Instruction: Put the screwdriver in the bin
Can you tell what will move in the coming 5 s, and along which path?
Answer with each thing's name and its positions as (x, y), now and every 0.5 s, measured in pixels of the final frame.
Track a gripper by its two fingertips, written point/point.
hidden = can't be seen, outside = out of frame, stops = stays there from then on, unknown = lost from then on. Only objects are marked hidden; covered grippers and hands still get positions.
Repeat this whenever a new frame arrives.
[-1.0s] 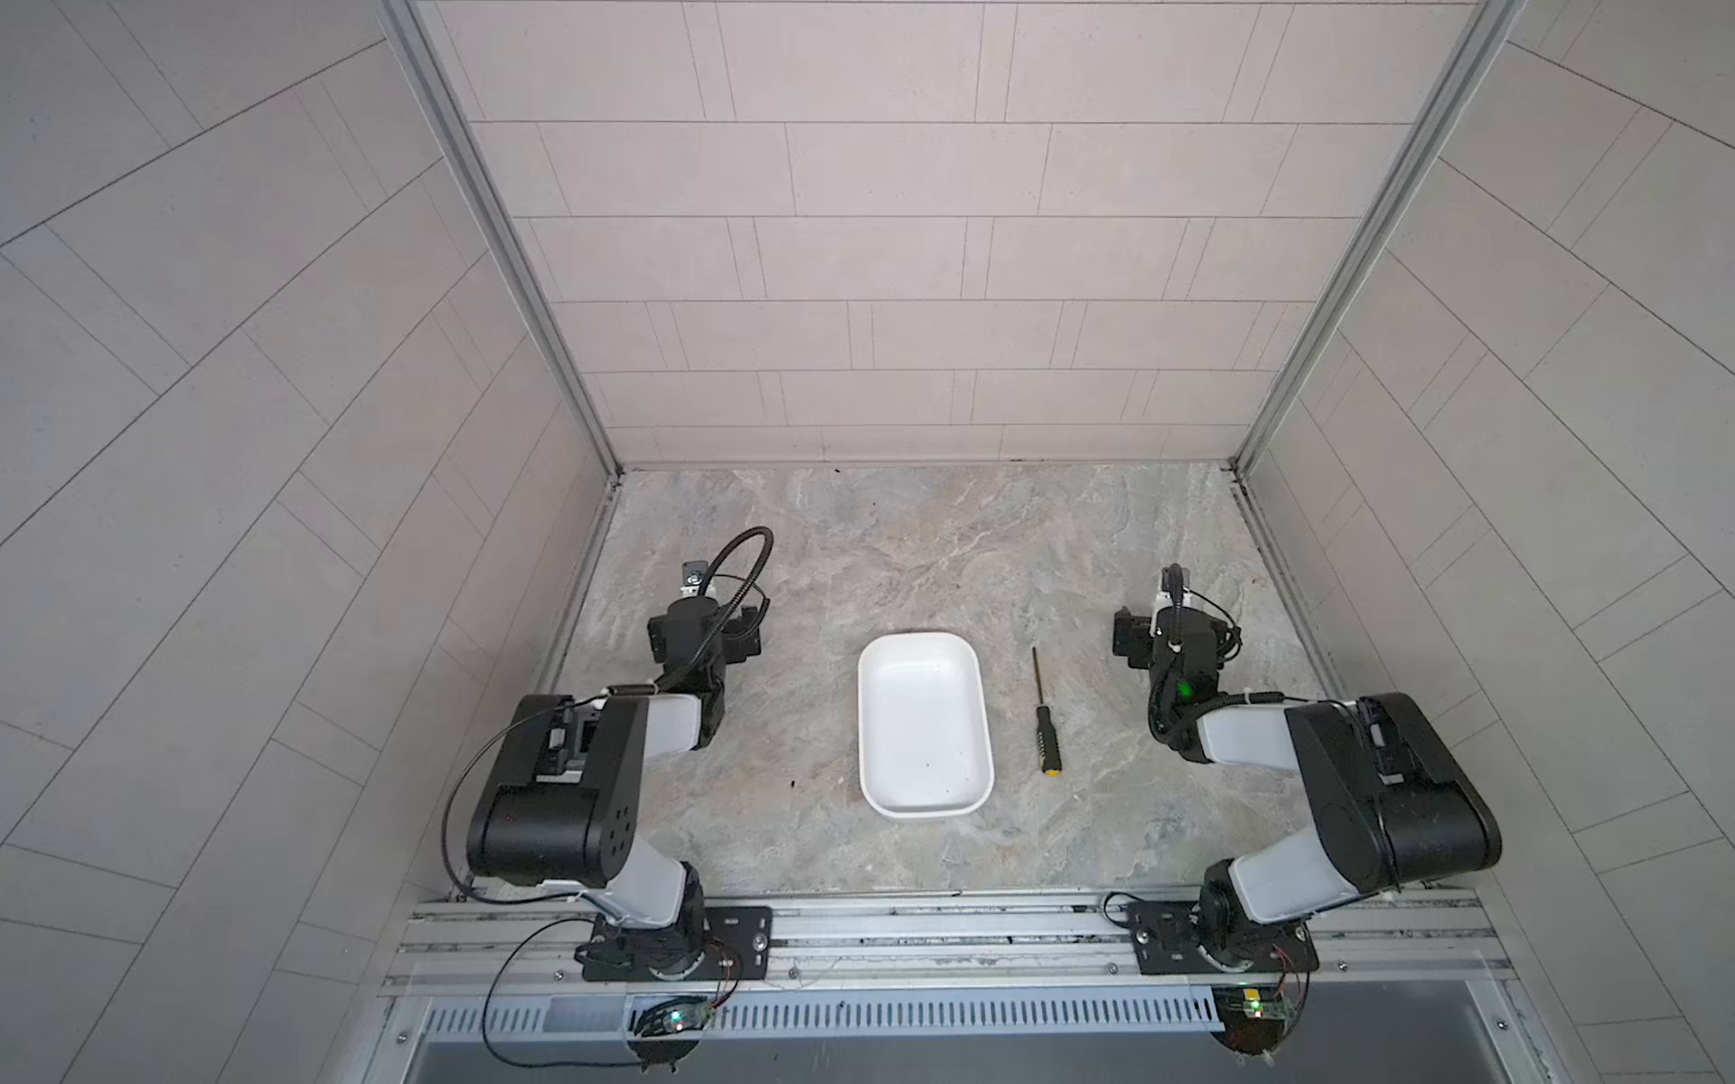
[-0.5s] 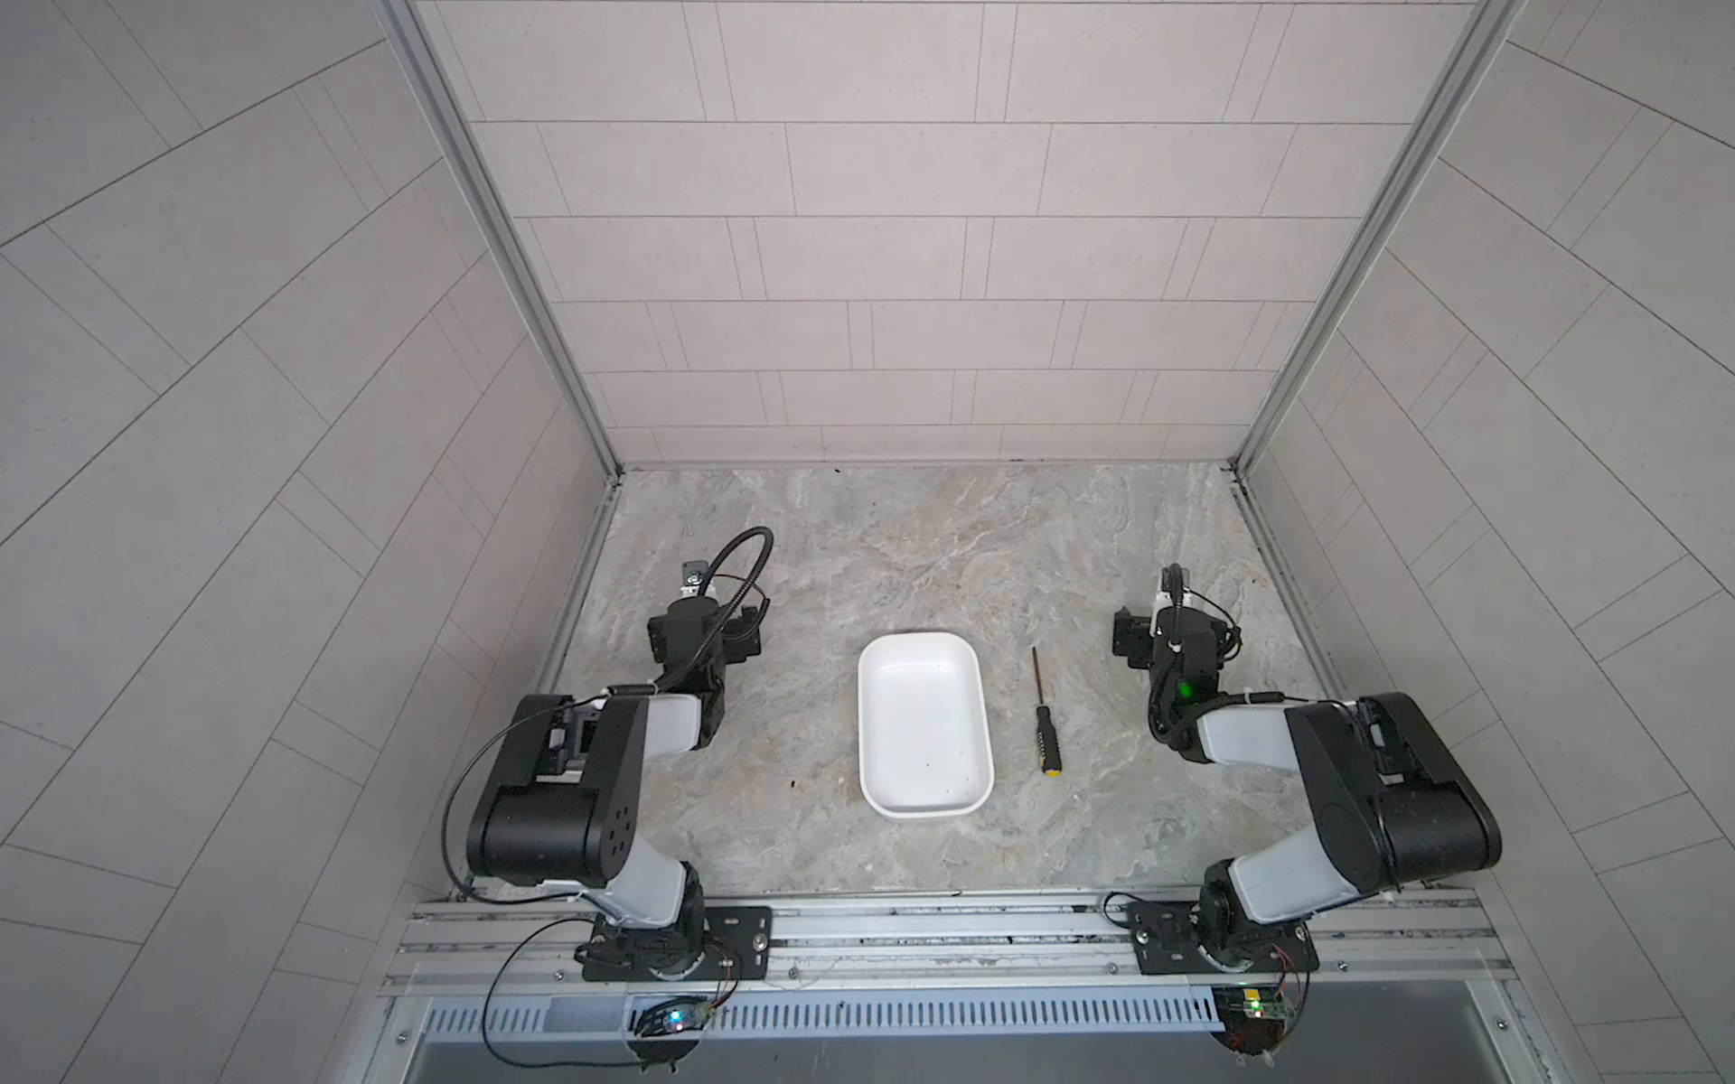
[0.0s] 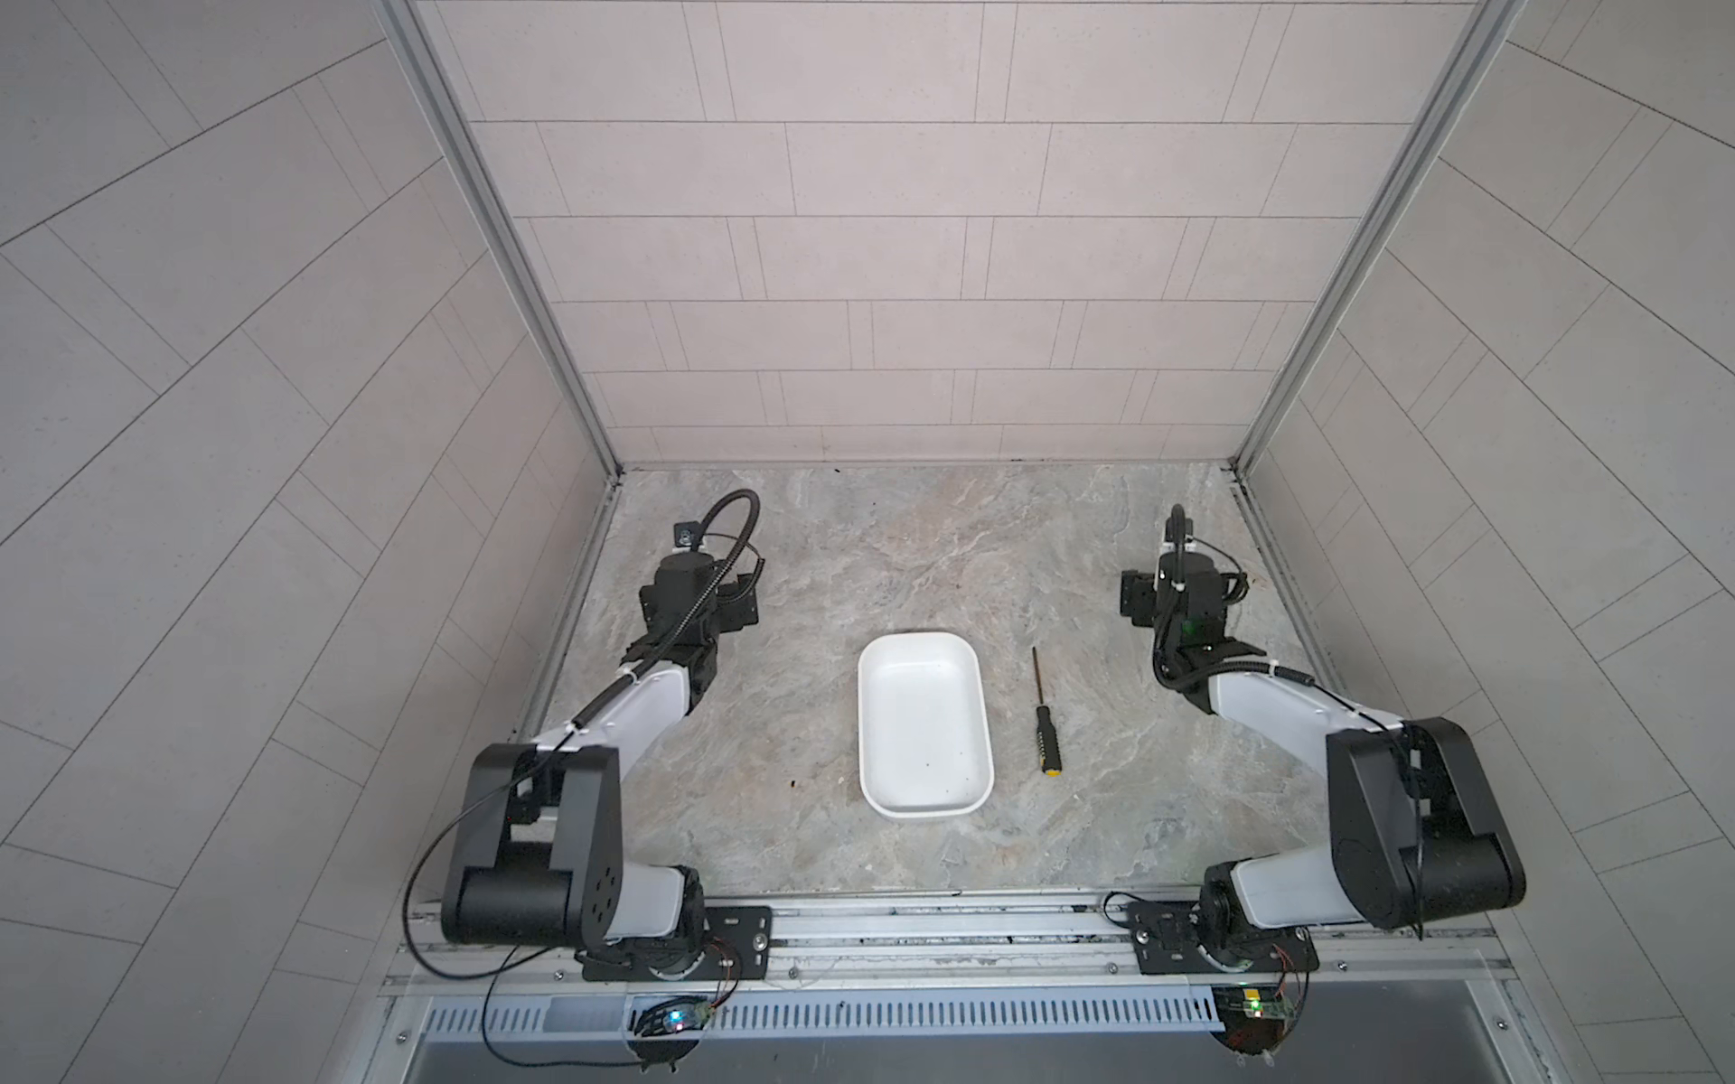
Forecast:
black and yellow screwdriver: (1046, 721) (1046, 721) (1046, 721) (1046, 721) (1046, 721) (1042, 719) (1037, 646) (986, 646) (945, 685) (921, 719) (912, 737)
left gripper: (672, 572)/(762, 561) (762, 683)/(821, 677) (764, 726)/(824, 718) stops
right gripper: (1128, 577)/(1212, 580) (1052, 653)/(1122, 645) (1057, 751)/(1117, 743) (1035, 751)/(1085, 743) (1033, 750)/(1067, 744) (1037, 744)/(1061, 738) (1032, 680)/(1053, 674) (976, 686)/(997, 685) (936, 722)/(958, 721) (913, 754)/(935, 751) (904, 770)/(926, 767)

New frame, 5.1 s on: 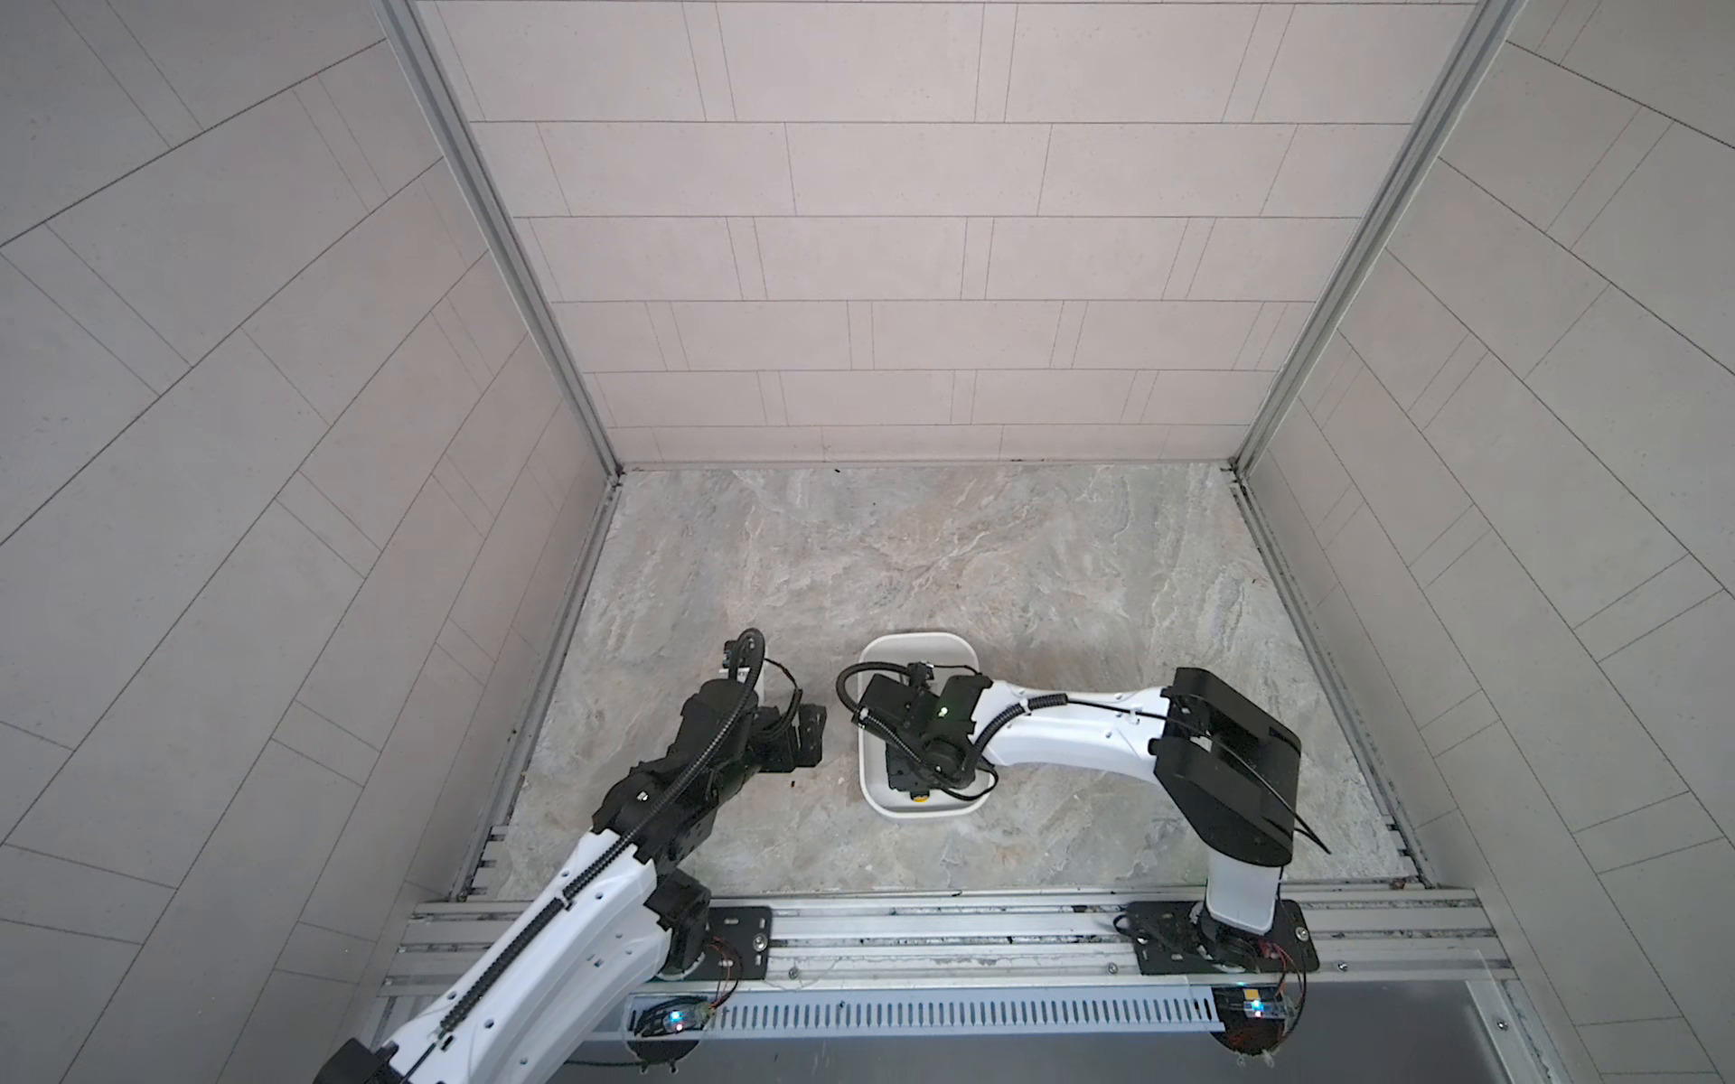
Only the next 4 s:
left gripper: (767, 737)/(824, 732) (767, 737)/(824, 732) (767, 737)/(824, 732) (747, 677)/(822, 676) (727, 608)/(817, 613) (672, 620)/(761, 610) stops
right gripper: (903, 772)/(924, 770) (895, 772)/(929, 767) (897, 742)/(940, 737) (1043, 649)/(1102, 644) (1167, 611)/(1235, 618) (1147, 618)/(1215, 623) (1139, 618)/(1209, 623) (1131, 617)/(1205, 622) (1122, 615)/(1201, 621)

